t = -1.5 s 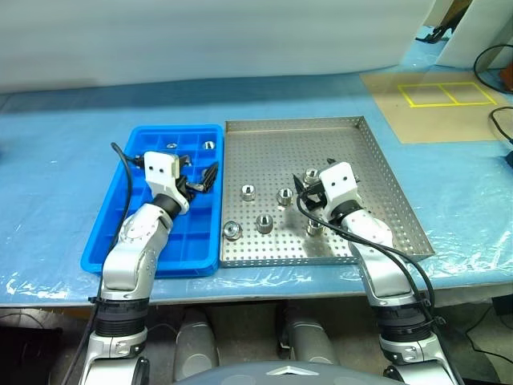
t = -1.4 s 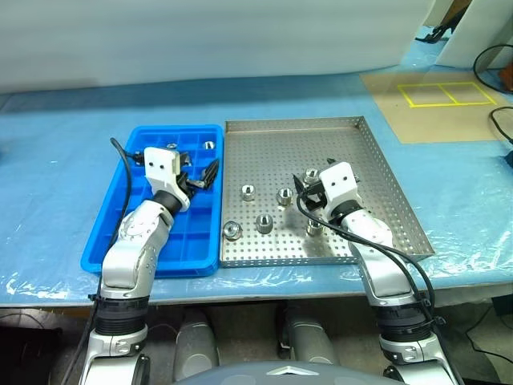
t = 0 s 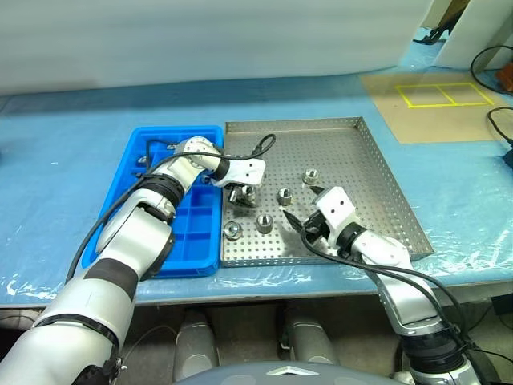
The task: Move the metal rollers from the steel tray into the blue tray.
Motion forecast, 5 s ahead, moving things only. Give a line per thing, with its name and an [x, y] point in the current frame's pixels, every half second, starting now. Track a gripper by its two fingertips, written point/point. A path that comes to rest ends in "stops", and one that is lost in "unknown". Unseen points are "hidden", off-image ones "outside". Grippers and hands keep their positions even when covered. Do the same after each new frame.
metal roller: [248, 192] [246, 194] [244, 195] [243, 191] [198, 190] [153, 189] [130, 186] [142, 183] [151, 184] hidden hidden
metal roller: [265, 224] [262, 224] [260, 224] [261, 224] [269, 225] [278, 226] [283, 226] [282, 226] [281, 226] [279, 226] [271, 225]
metal roller: [285, 197] [282, 197] [280, 197] [281, 197] hidden hidden hidden hidden [302, 202] [301, 201] [293, 199]
metal roller: [232, 231] [231, 231] [229, 231] [229, 232] [237, 231] [245, 229] [250, 229] [249, 229] [247, 230] [246, 230] [239, 230]
metal roller: [315, 226] [313, 226] [311, 225] [311, 225] hidden hidden hidden hidden hidden [330, 234] [323, 231]
metal roller: [310, 176] [308, 176] [305, 176] [305, 176] [318, 179] [330, 182] [337, 184] [336, 183] [333, 183] [333, 183] hidden
left gripper: [255, 186]/[256, 206] [251, 190]/[249, 211] [250, 194]/[250, 207] [255, 188]/[254, 201] [207, 182]/[212, 195] [160, 177]/[171, 189] [134, 171]/[149, 181] [144, 170]/[159, 179] [156, 169]/[172, 178] [190, 165]/[207, 182] [238, 178]/[241, 204]
right gripper: [283, 210]/[309, 187] [285, 209]/[312, 186] [286, 203]/[314, 179] [285, 201]/[312, 176] [245, 203]/[262, 172] [205, 204]/[211, 168] [184, 204]/[184, 166] [195, 204]/[197, 167] [205, 203]/[209, 166] [222, 202]/[228, 166] [270, 211]/[283, 177]

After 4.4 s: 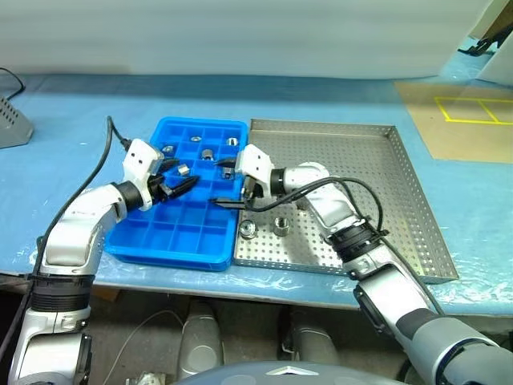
metal roller: hidden hidden hidden [127, 204] [126, 204] [127, 203] [126, 203] [125, 204] hidden [153, 189] [161, 185]
metal roller: [281, 226] [273, 225] [264, 225] [263, 224] [261, 224] [262, 223] [263, 218] [255, 200] [203, 190] [154, 211] [127, 224]
metal roller: [302, 202] [296, 199] [284, 197] [283, 197] [281, 197] [281, 197] [281, 197] [281, 197] [281, 197] hidden hidden
metal roller: [248, 230] [240, 230] [231, 231] [230, 231] [228, 232] [228, 232] [228, 232] [229, 232] [236, 231] [248, 231] [253, 229]
metal roller: [331, 235] [325, 232] [315, 227] [314, 226] [312, 225] [312, 225] [312, 225] [311, 226] [319, 229] [329, 234] hidden
metal roller: [333, 183] hidden [311, 176] [309, 176] [306, 176] [306, 176] [306, 176] [306, 176] hidden hidden hidden
left gripper: [180, 161]/[200, 176] [232, 179]/[238, 205] [261, 176]/[251, 203] [271, 201]/[262, 228] [270, 213]/[263, 240] [272, 217]/[267, 242] [270, 213]/[267, 232] [263, 192]/[261, 213] [212, 183]/[214, 202] [158, 202]/[169, 218] [127, 214]/[144, 226]
right gripper: [209, 201]/[215, 164] [271, 210]/[282, 176] [269, 213]/[286, 182] [278, 217]/[297, 188] [283, 219]/[304, 191] [285, 221]/[305, 194] [281, 227]/[300, 198] [271, 227]/[286, 193] [245, 215]/[251, 178] [221, 227]/[218, 190] [217, 235]/[211, 197]

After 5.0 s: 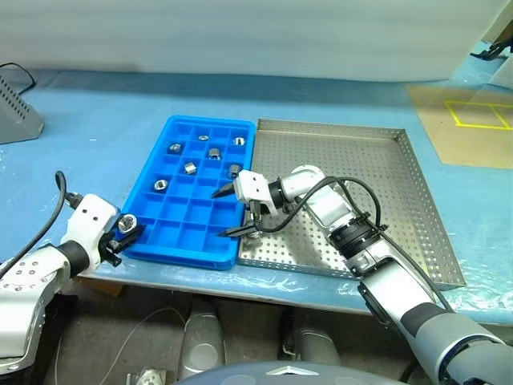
metal roller: [161, 185] [161, 185] hidden [123, 205] [123, 205] [123, 205] [122, 207] hidden hidden [155, 188] [155, 188]
metal roller: [127, 224] [140, 228] [135, 234] [113, 250] [110, 254] [111, 254] [109, 256] [121, 246] [130, 237] hidden hidden
metal roller: hidden [307, 204] [301, 199] [280, 196] [276, 194] [276, 192] [275, 177] [213, 181] [173, 203] [161, 206] [164, 205]
metal roller: [253, 229] [253, 229] [246, 230] [229, 232] [226, 232] [227, 231] [226, 233] [235, 231] [245, 229] stops
metal roller: hidden [337, 237] [331, 233] [311, 225] [307, 223] [307, 223] [308, 224] [318, 228] [329, 232] [333, 235] [333, 235]
left gripper: [127, 214]/[144, 226] [143, 205]/[161, 223] [205, 164]/[217, 184] [263, 176]/[271, 194] [277, 179]/[283, 198] [279, 184]/[284, 199] [280, 170]/[283, 187] [215, 173]/[222, 190] [173, 195]/[185, 210] [159, 198]/[175, 211] [163, 198]/[177, 210]
right gripper: [217, 235]/[211, 197] [221, 229]/[218, 192] [266, 204]/[274, 170] [298, 207]/[317, 177] [305, 211]/[327, 182] [305, 212]/[327, 183] [292, 202]/[312, 172] [245, 200]/[257, 166] [220, 208]/[224, 172] [212, 213]/[214, 177] [216, 211]/[217, 176]

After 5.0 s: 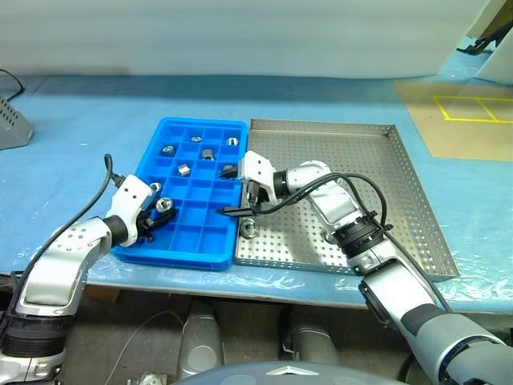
metal roller: [155, 188] hidden hidden [139, 197] [140, 196] [140, 196] [141, 195] hidden hidden hidden hidden
metal roller: hidden [139, 232] [123, 241] [123, 243] [124, 241] [124, 241] [125, 241] [126, 240] [133, 234] [135, 234] hidden
metal roller: [164, 205] [171, 210] hidden hidden hidden hidden hidden [157, 216] [163, 213] [165, 212] hidden
metal roller: [248, 229] [249, 229] [236, 230] [236, 230] [238, 230] [238, 226] [243, 213] [215, 191] [206, 213] [217, 217] hidden
metal roller: [333, 235] [333, 235] [321, 229] [319, 229] [321, 229] [321, 229] [321, 229] [321, 229] hidden [330, 233] [316, 228]
left gripper: [163, 198]/[177, 210] [173, 179]/[192, 196] [216, 193]/[223, 217] [216, 211]/[217, 237] [217, 209]/[221, 233] [216, 206]/[220, 231] [203, 192]/[211, 216] [169, 172]/[180, 193] [159, 188]/[172, 210] [196, 186]/[206, 209] [252, 197]/[259, 221]
right gripper: [216, 211]/[217, 176] [226, 209]/[228, 175] [255, 222]/[260, 188] [247, 242]/[249, 208] [233, 241]/[236, 209] [233, 234]/[238, 217] [240, 222]/[243, 203] [215, 202]/[217, 180] [204, 224]/[204, 198] [256, 209]/[259, 180] [296, 221]/[304, 194]

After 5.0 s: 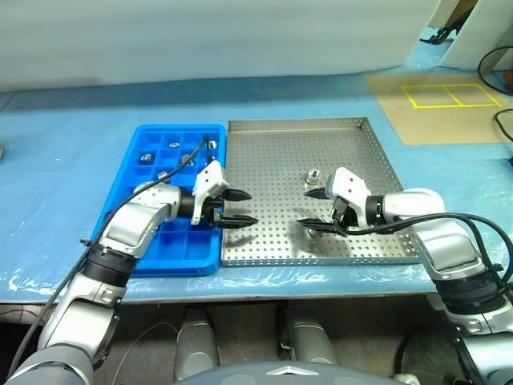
metal roller: hidden [130, 201] [133, 200] [140, 196] [152, 190] [155, 188] [155, 188] hidden [126, 204] [126, 204] hidden
metal roller: hidden hidden hidden [127, 240] [136, 232] [139, 230] [139, 230] hidden hidden hidden hidden
metal roller: hidden hidden hidden [157, 216] [166, 211] [170, 209] [170, 209] [157, 215] hidden hidden hidden
metal roller: hidden hidden hidden [208, 216] [218, 215] [220, 213] [220, 213] [208, 215] [197, 220] stops
metal roller: [316, 228] [315, 225] [295, 214] [246, 193] [214, 191] [204, 176] [201, 192] hidden hidden hidden hidden
metal roller: [313, 176] [311, 176] [310, 176] hidden [334, 182] [335, 182] [334, 182] [319, 180] [307, 176] [306, 174] [287, 178]
left gripper: [252, 197]/[259, 221] [253, 199]/[260, 222] [231, 194]/[239, 216] [177, 178]/[191, 199] [146, 184]/[164, 203] [149, 184]/[167, 203] [163, 182]/[180, 200] [232, 172]/[244, 191] [259, 175]/[268, 196] [254, 178]/[263, 199] [229, 173]/[238, 194]
right gripper: [296, 221]/[304, 194] [301, 231]/[308, 209] [285, 224]/[290, 205] [239, 203]/[241, 183] [210, 202]/[210, 182] [200, 187]/[205, 167] [201, 188]/[207, 163] [280, 171]/[291, 148] [297, 179]/[313, 160] [295, 181]/[309, 167] [278, 185]/[289, 170]

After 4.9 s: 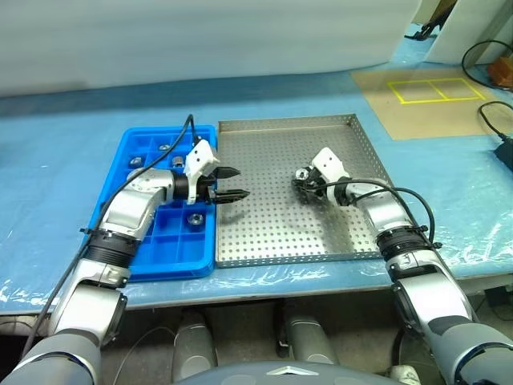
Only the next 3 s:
metal roller: hidden [123, 241] [139, 231] [145, 227] [137, 234] hidden hidden
metal roller: hidden [154, 217] [169, 210] [176, 207] [170, 209] hidden hidden
metal roller: [196, 220] [207, 217] hidden hidden [219, 213] [202, 218] [199, 219]
metal roller: hidden [185, 194] [200, 190] [206, 189] [200, 188] hidden hidden
metal roller: [302, 175] [225, 189] [193, 219] [193, 236] [190, 243] [172, 248] [169, 250]
left gripper: [240, 172]/[249, 192] [181, 176]/[193, 198] [156, 197]/[173, 215] [157, 196]/[175, 215] [184, 167]/[201, 184] [223, 165]/[238, 180] [226, 168]/[241, 183]
right gripper: [293, 181]/[305, 168] [219, 201]/[221, 180] [188, 231]/[191, 209] [186, 239]/[186, 212] [234, 182]/[245, 160] [285, 178]/[306, 164] [295, 178]/[318, 166]

